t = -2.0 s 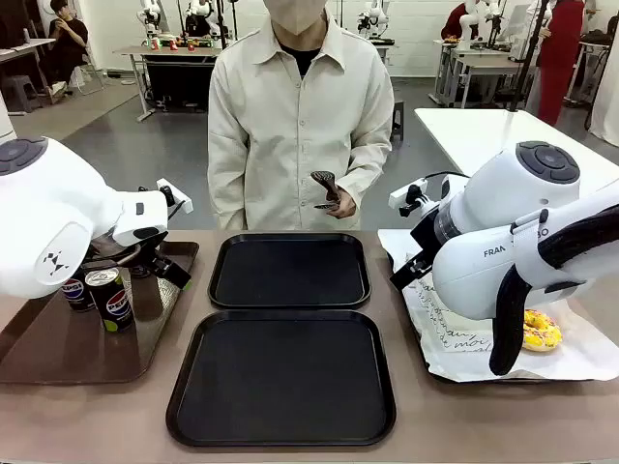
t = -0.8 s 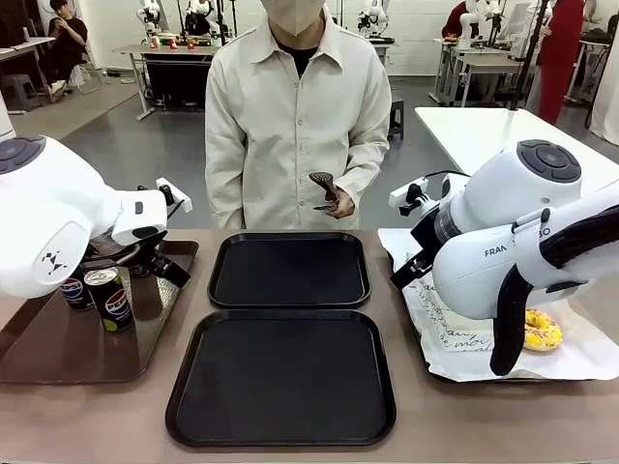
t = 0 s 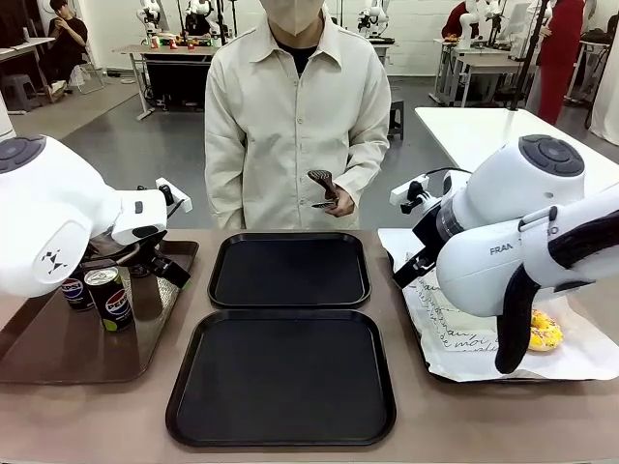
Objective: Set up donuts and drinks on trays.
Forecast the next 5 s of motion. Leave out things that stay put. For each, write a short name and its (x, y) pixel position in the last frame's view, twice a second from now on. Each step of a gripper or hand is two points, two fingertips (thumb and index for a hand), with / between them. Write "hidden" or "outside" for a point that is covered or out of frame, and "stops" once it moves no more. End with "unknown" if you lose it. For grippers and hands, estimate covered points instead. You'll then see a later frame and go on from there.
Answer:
metal tongs: (329, 191) (329, 192) (329, 192) (327, 192) (329, 193) (335, 193) (349, 191) (371, 186) (477, 192) (519, 211) (505, 218)
purple-glazed donut: hidden hidden (487, 259) (487, 259) (487, 259) (487, 259) (487, 259) (487, 259) (487, 259) (486, 259) (479, 248)
hand on the right: (331, 195)/(326, 212) (331, 195)/(326, 212) (331, 195)/(326, 213) (329, 195)/(324, 212) (331, 195)/(326, 212) (338, 195)/(334, 211) (353, 193)/(349, 210) (378, 189)/(376, 207) (476, 182)/(486, 201) (517, 196)/(537, 213) (501, 205)/(520, 218)
robot's left gripper: (186, 285)/(154, 265) (165, 292)/(136, 271) (118, 291)/(89, 269) (117, 289)/(87, 268) (97, 245)/(75, 260) (20, 237)/(1, 265) outside outside stops
robot's right gripper: (432, 262)/(399, 284) (463, 281)/(430, 309) (516, 297)/(480, 330) (511, 287)/(476, 313) (556, 273)/(549, 262) outside outside outside outside stops

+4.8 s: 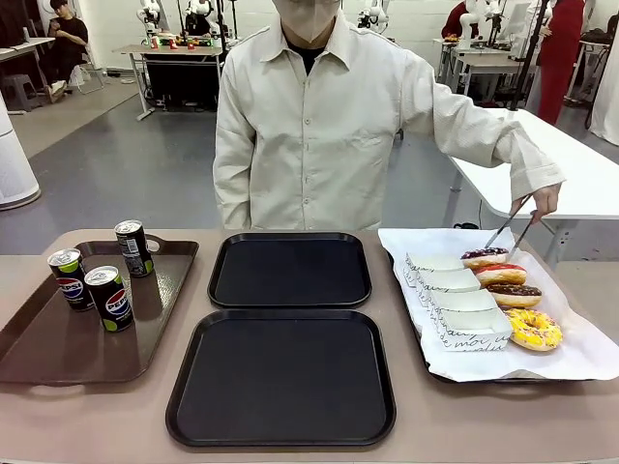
metal tongs: (517, 222) (485, 211) (453, 199) (436, 191) (375, 189) (341, 186) (345, 178) (357, 180) (368, 185) (360, 185) (347, 186)
purple-glazed donut: (485, 258) (470, 232) (456, 206) (434, 191) (350, 190) (298, 205) (293, 226) (316, 309) (340, 388) stops
white paper box with lettering: (435, 270) (435, 270) (435, 270) (385, 241) (317, 226) (290, 231) (291, 241) (316, 320) (340, 398) stops
hand on the left: outside outside (410, 253)/(416, 270) (362, 225)/(367, 241) (296, 208)/(298, 223) (269, 212)/(269, 226) (270, 221)/(268, 235) (292, 297)/(288, 318) (303, 339)/(298, 363) (249, 201)/(246, 210) outside
hand on the right: (516, 207)/(535, 220) (480, 202)/(497, 215) (445, 197)/(458, 210) (438, 190)/(444, 204) (387, 184)/(390, 201) (356, 184)/(357, 201) (362, 186)/(358, 204) (361, 185)/(359, 203) (358, 185)/(360, 203) (351, 188)/(354, 209) (340, 191)/(343, 211)
robot's left gripper: outside outside (52, 216)/(0, 232) (99, 242)/(44, 247) (109, 256)/(54, 258) (108, 256)/(54, 258) (119, 264)/(66, 266) (128, 275)/(77, 278) (136, 288)/(86, 290) (132, 296)/(85, 296) (121, 293)/(101, 293)

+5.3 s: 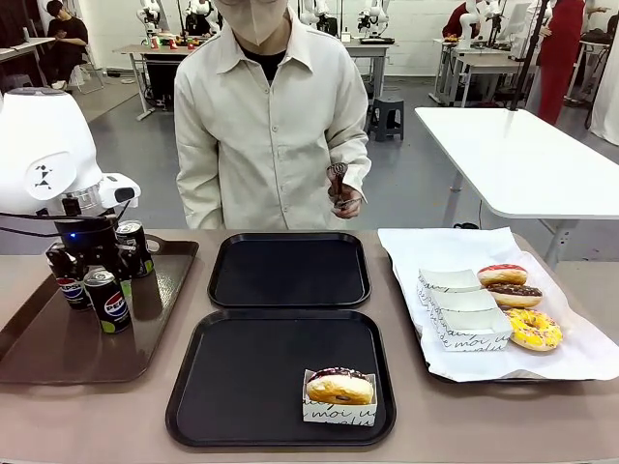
black Pepsi can: (108, 301) (92, 285) (60, 277) (63, 279) (83, 274) (145, 283) (212, 298) (232, 326) (222, 343) stops
metal tongs: (339, 187) (351, 193) (403, 189) (424, 189) (450, 198) (481, 216) (511, 234) (494, 216) (417, 179) (350, 172) (350, 174)
red-glazed donut: (502, 276) (502, 276) (502, 276) (502, 276) (502, 276) (501, 276) (500, 276) (469, 242) (384, 189) (304, 180) (299, 193)
white paper box with lettering: (449, 287) (449, 287) (449, 287) (448, 284) (401, 251) (350, 218) (314, 196) (301, 198) (303, 207) stops
hand on the left: outside outside (308, 219)/(306, 229) (380, 248)/(383, 260) (380, 241)/(384, 251) (329, 212)/(331, 223) (292, 191)/(294, 204) (279, 189)/(282, 204) (281, 192)/(285, 209) (281, 190)/(283, 206) (277, 192)/(280, 206)
hand on the right: (333, 192)/(336, 212) (343, 195)/(346, 215) (389, 190)/(398, 210) (405, 189)/(416, 207) (432, 193)/(444, 206) (467, 207)/(483, 217) (500, 222)/(521, 231) (490, 206)/(505, 217) (427, 171)/(429, 188) (367, 164)/(366, 179) (363, 167)/(360, 182)
robot's left gripper: (116, 295)/(105, 295) (115, 274)/(82, 272) (84, 269)/(45, 266) (86, 271)/(48, 269) (107, 268)/(70, 263) (193, 275)/(162, 264) (257, 293)/(229, 280) (252, 332)/(227, 319) (244, 344)/(217, 329) (244, 324)/(203, 301) (176, 277)/(130, 260)

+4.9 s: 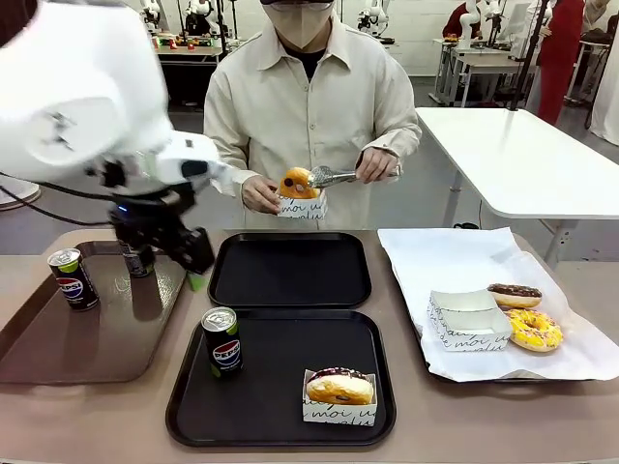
metal tongs: (348, 176) (358, 168) (372, 178) (373, 178) (355, 181) (340, 178) (340, 181) (403, 203) (479, 230) (555, 256) (538, 231)
red-glazed donut: (300, 188) (297, 214) (328, 296) (333, 334) stops
chocolate-glazed donut: (514, 296) (514, 296) (514, 296) (514, 296) (514, 296) (514, 296) (514, 296) (512, 296) (511, 296) (510, 297) (507, 260)
white paper box with lettering: (301, 203) (303, 229) (333, 312) (336, 343) stops
hand on the left: (278, 188)/(280, 201) (277, 210)/(279, 227) (302, 285)/(303, 311) (291, 285)/(285, 312) (251, 213)/(248, 225) outside outside outside outside (245, 228)/(239, 234) (310, 219)/(306, 231)
hand on the right: (362, 164)/(359, 179) (370, 177)/(367, 194) (371, 185)/(372, 203) (370, 184)/(372, 204) (358, 191)/(356, 209) (344, 187)/(341, 205) (343, 189)/(339, 205) (405, 204)/(407, 222) (482, 221)/(492, 242) (559, 239)/(576, 262) (538, 217)/(553, 234)
robot's left gripper: (196, 286)/(150, 267) (125, 267)/(76, 258) (127, 267)/(77, 257) (119, 262)/(68, 253) (64, 243)/(12, 244) (69, 240)/(18, 242) (76, 245)/(25, 248) (92, 257)/(45, 259) (97, 273)/(50, 275) (87, 277)/(59, 278) (80, 281)/(61, 282)

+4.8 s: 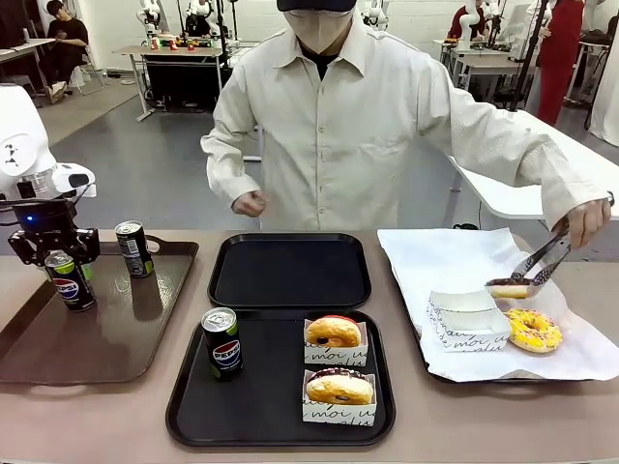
black Pepsi can: (70, 280) (63, 278) (45, 254) (39, 252) (56, 252) (90, 251) (125, 250) (161, 250) (151, 260) (130, 273) (132, 272)
metal tongs: (557, 246) (509, 209) (465, 194) (442, 191) (405, 183) (390, 178) (382, 176) (374, 173) (365, 173) (356, 175) (351, 176)
chocolate-glazed donut: (512, 288) (499, 218) (473, 187) (446, 175) (389, 167) (363, 189) (346, 219) (329, 248) (329, 261) (332, 269) (335, 274)
white paper box with lettering: (462, 308) (462, 308) (460, 308) (401, 268) (295, 233) (287, 238) (304, 252) (321, 265) (328, 273) (332, 279) (334, 283)
hand on the left: (266, 200)/(262, 210) (376, 248)/(372, 264) (428, 284)/(422, 299) (382, 252)/(380, 272) (278, 215)/(278, 235) (268, 220)/(270, 239) (284, 234)/(288, 252) (300, 249)/(305, 265) outside outside outside
hand on the right: (558, 228)/(575, 247) (508, 201)/(519, 213) (456, 196)/(465, 206) (435, 195)/(441, 206) (411, 183)/(411, 200) (399, 179)/(397, 197) (391, 178)/(388, 195) (383, 177)/(379, 193) (374, 179)/(369, 194) (365, 181)/(359, 197) (360, 182)/(353, 198)
robot's left gripper: (78, 279)/(67, 280) (81, 278)/(51, 278) (63, 247)/(31, 245) (55, 249)/(22, 248) (61, 252)/(43, 250) (131, 243)/(103, 237) (194, 235)/(169, 229) (210, 241)/(186, 234) (131, 280)/(109, 268) (132, 284)/(110, 272) (136, 280)/(114, 268)

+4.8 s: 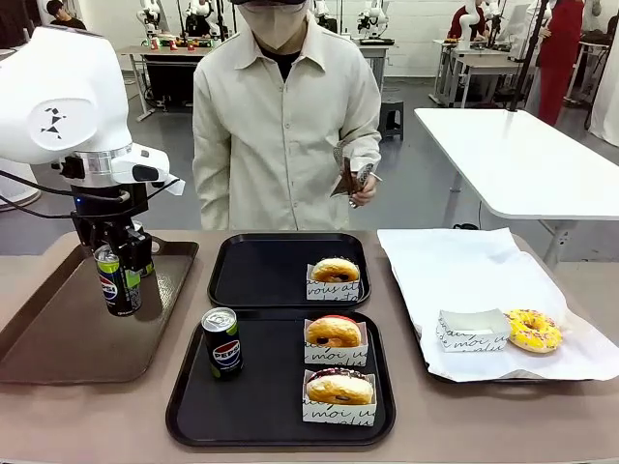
black Pepsi can: (117, 280) (155, 258) (185, 244) (173, 268) (120, 301) (123, 297) (127, 294) (154, 270) (205, 241) (223, 245) (225, 253)
metal tongs: (351, 176) (351, 176) (358, 176) (391, 175) (417, 182) (435, 202) (492, 257) (515, 282) (500, 271) (437, 202) (401, 175)
yellow sprinkled donut: (532, 330) (532, 330) (532, 330) (532, 330) (532, 330) (532, 330) (532, 330) (530, 329) (508, 305) (431, 215) (379, 188)
white paper box with lettering: (473, 331) (473, 331) (473, 331) (473, 331) (468, 320) (415, 264) (281, 202) (275, 189) (282, 192) (292, 194) (298, 181)
hand on the left: outside outside (267, 210)/(263, 220) (375, 256)/(372, 271) (451, 307)/(452, 324) (394, 256)/(391, 271) (258, 186)/(262, 200) (252, 175)/(257, 187) (260, 178)/(266, 191) (271, 180)/(277, 193) (278, 170)/(284, 183)
hand on the right: (360, 182)/(353, 198) (360, 182)/(354, 198) (363, 181)/(361, 197) (381, 176)/(388, 195) (401, 177)/(409, 195) (416, 191)/(426, 209) (466, 235)/(486, 249) (486, 258)/(506, 270) (479, 248)/(498, 261) (431, 193)/(448, 206) (402, 169)/(413, 182)
robot's left gripper: (132, 284)/(110, 272) (158, 259)/(137, 248) (209, 243)/(189, 235) (177, 275)/(159, 266) (131, 303)/(115, 292) (135, 299)/(118, 288) (135, 300)/(118, 289) (166, 272)/(148, 262) (219, 240)/(200, 233) (235, 251)/(218, 242) (237, 260)/(221, 250)

